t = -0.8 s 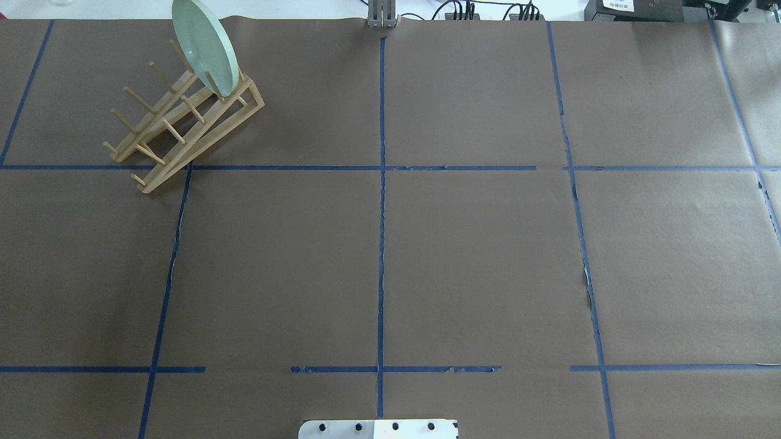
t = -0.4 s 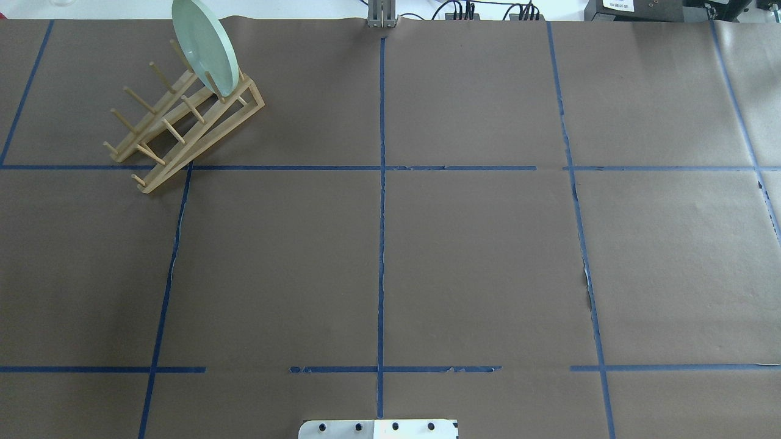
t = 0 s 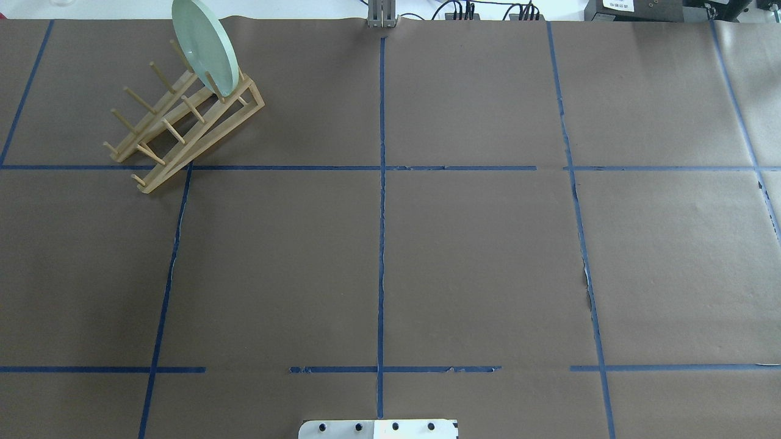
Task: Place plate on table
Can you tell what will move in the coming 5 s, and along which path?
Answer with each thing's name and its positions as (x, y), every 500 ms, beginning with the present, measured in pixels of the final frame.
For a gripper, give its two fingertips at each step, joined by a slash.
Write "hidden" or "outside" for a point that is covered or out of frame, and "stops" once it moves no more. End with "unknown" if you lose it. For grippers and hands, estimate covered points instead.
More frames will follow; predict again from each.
pale green plate: (205, 46) (205, 46) (205, 46) (205, 46) (205, 46) (205, 46) (205, 46) (206, 39) (205, 17) (205, 12) (260, 122)
robot's left gripper: outside outside outside/(17, 34) (105, 24)/outside (172, 20)/outside (193, 21)/outside (197, 10)/outside (199, 9)/outside outside outside (305, 118)/(306, 117)

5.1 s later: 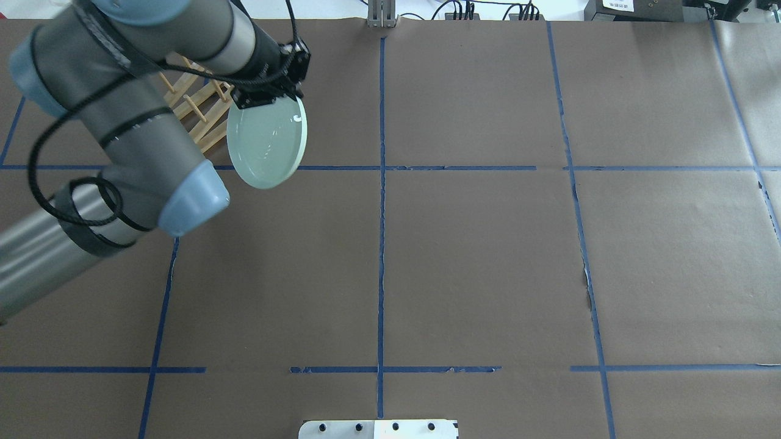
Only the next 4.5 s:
pale green plate: (267, 138) (284, 244) (281, 265) stops
robot's left gripper: (311, 138)/(312, 137) (330, 233)/(331, 232) (328, 258)/(330, 258) (292, 225)/(329, 222) (188, 131)/(239, 137) outside/(24, 115) outside outside outside outside

